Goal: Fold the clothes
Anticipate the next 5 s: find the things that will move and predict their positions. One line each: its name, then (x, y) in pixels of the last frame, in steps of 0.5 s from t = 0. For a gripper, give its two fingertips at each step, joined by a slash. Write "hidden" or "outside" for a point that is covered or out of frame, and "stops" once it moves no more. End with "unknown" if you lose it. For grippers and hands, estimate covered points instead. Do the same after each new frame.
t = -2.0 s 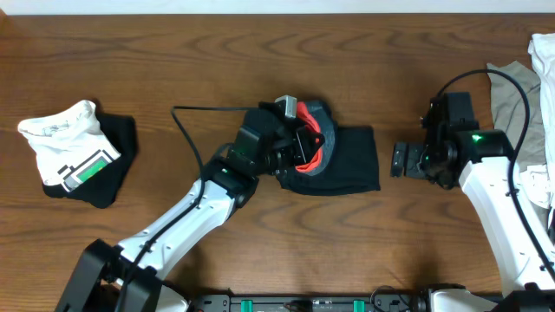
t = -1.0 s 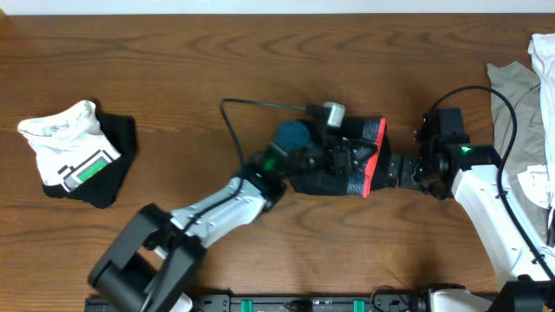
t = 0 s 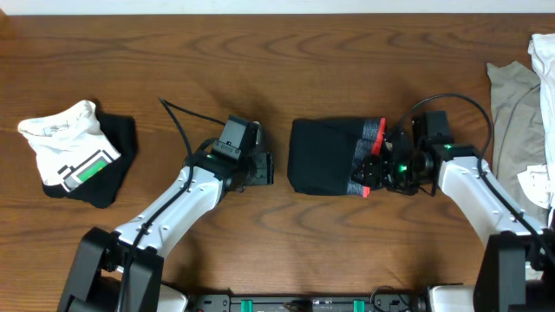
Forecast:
black shorts with red-trimmed waistband: (338, 156) (338, 156) (338, 156) (343, 153) (358, 146) (363, 146) (364, 145) (364, 145) (364, 145) (324, 161) (313, 165)
robot's left gripper: (251, 168)/(274, 169) (250, 169)/(273, 169) (250, 169)/(273, 169) (248, 173)/(271, 173) (248, 174)/(271, 174) (248, 174)/(271, 174) (248, 174)/(271, 175) (247, 175)/(271, 175) (245, 179)/(271, 179) (236, 184)/(263, 183) (226, 173)/(252, 170)
robot's right gripper: (352, 176)/(379, 183) (351, 176)/(371, 181) (344, 180)/(363, 184) (362, 175)/(362, 175) (394, 167)/(396, 167) (404, 170)/(404, 170) (400, 131)/(414, 132) (415, 119)/(433, 122) (403, 134)/(421, 138) (364, 155)/(379, 155) (356, 154)/(371, 153)

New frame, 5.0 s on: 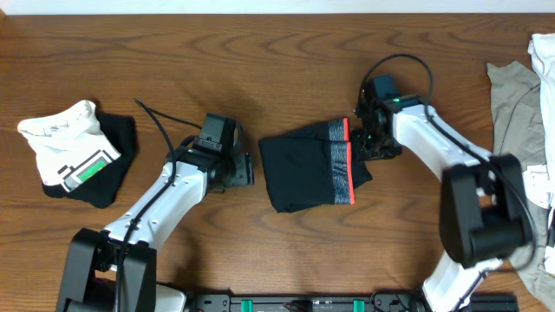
black shorts with red-trimmed waistband: (313, 165) (313, 165) (312, 165) (312, 165) (306, 169) (302, 174) (302, 176) (302, 176) (302, 176) (298, 175) (283, 170)
robot's left gripper: (226, 173)/(252, 170) (244, 112)/(270, 115) (251, 108)/(276, 113) (256, 134)/(279, 139) (252, 165)/(275, 168) (243, 202)/(265, 203) (235, 178)/(266, 181) (255, 162)/(284, 170) (271, 147)/(297, 157) (290, 153)/(305, 161) (290, 157)/(292, 158)
robot's right gripper: (356, 154)/(371, 153) (346, 167)/(369, 163) (328, 196)/(348, 195) (324, 208)/(345, 206) (327, 198)/(351, 196) (333, 165)/(362, 161) (336, 168)/(366, 166) (338, 173)/(368, 170) (338, 173)/(368, 171) (338, 174)/(368, 171) (346, 180)/(374, 178)

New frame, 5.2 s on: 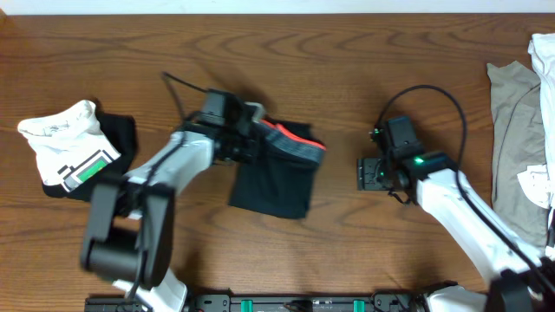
black shorts with red-trimmed waistband: (277, 168) (196, 144) (146, 122) (112, 118) (96, 129) (94, 142) (92, 144) stops
robot's left gripper: (261, 148)/(263, 149) (189, 119)/(190, 119) (136, 93)/(137, 93) (88, 94)/(89, 93) (63, 102)/(65, 101) (57, 119)/(58, 119) (27, 146)/(57, 124) (24, 139)/(51, 107) (46, 105)/(66, 82) (59, 137)/(73, 111) (62, 124)/(72, 99)
robot's right gripper: (360, 174)/(388, 174) (365, 178)/(396, 177) (366, 180)/(397, 179) (365, 180)/(397, 179) (366, 183)/(398, 181) (367, 186)/(399, 184) (367, 187)/(399, 186) stops

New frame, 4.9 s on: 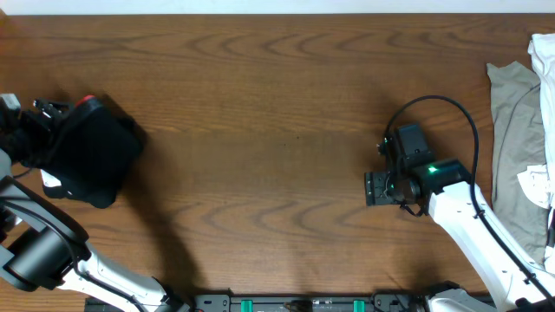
black shorts with red-trimmed waistband: (88, 146) (88, 146) (87, 148) (82, 149) (77, 153) (72, 156) stops
white shirt with green print: (69, 146) (69, 146) (69, 146) (69, 146) (64, 149) (60, 152) hidden (60, 152) stops
plain black garment: (91, 159) (91, 159) (91, 159) (90, 159) (84, 163) (79, 166) stops
robot's left gripper: (59, 131)/(71, 105) (60, 124)/(72, 97) (87, 147)/(105, 119) (90, 157)/(108, 130) (79, 166)/(92, 136) (81, 164)/(93, 134) (151, 119)/(188, 112) (189, 142)/(230, 146) (180, 164)/(223, 169) (169, 174)/(215, 182) (169, 174)/(215, 183)
robot's right gripper: (368, 190)/(400, 189) (368, 189)/(400, 188) (368, 189)/(401, 188) (369, 189)/(403, 188) (369, 189)/(403, 188) (365, 189)/(407, 188) (358, 167)/(400, 166) (372, 141)/(414, 145) (394, 157)/(440, 163) (406, 188)/(448, 202) (405, 200)/(447, 215)

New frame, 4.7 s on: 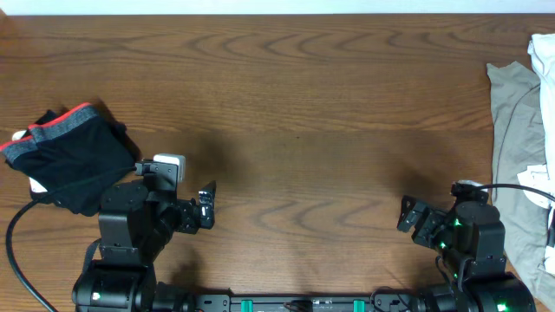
robot's left gripper: (169, 174)/(215, 182) (169, 174)/(215, 182) (169, 174)/(215, 183) (169, 174)/(215, 183) (169, 174)/(215, 183) (169, 174)/(215, 183) (178, 177)/(224, 189) (172, 193)/(217, 202) (170, 174)/(216, 181) (164, 174)/(210, 179) (164, 174)/(210, 179)
robot's right gripper: (405, 198)/(447, 213) (405, 200)/(447, 215) (419, 202)/(462, 216) (412, 168)/(456, 174) (408, 171)/(454, 174) stops

